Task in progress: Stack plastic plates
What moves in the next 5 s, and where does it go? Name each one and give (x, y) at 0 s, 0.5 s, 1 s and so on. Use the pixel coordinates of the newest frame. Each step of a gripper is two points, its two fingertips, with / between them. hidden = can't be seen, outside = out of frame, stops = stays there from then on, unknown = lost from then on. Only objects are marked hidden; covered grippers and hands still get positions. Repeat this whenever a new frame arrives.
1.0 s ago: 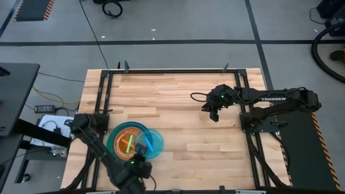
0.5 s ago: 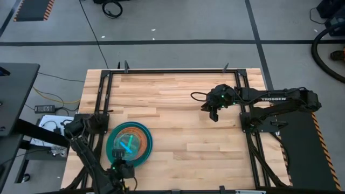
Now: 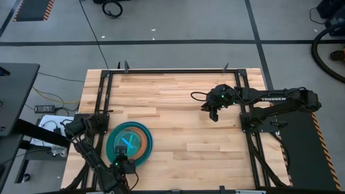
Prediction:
robot's left gripper: (126, 156)/(126, 156) (128, 155)/(128, 157) (129, 155)/(129, 160) (139, 137)/(140, 141) (139, 125)/(139, 126) (143, 117)/(143, 118) (143, 115)/(142, 116) (140, 117)/(140, 117) (140, 117)/(140, 117) (140, 121)/(139, 121) (142, 123)/(142, 123)
robot's right gripper: (201, 110)/(202, 108) (201, 111)/(202, 108) (201, 111)/(202, 108) (201, 105)/(201, 103) (207, 95)/(207, 93) (215, 99)/(215, 97) (224, 103)/(224, 101) (221, 95)/(220, 94) (217, 99)/(217, 98) (217, 101)/(217, 99) (214, 106)/(215, 104)

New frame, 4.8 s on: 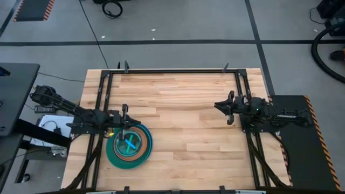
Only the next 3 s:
robot's left gripper: (141, 122)/(141, 123) (140, 124)/(140, 125) (129, 128)/(129, 129) stops

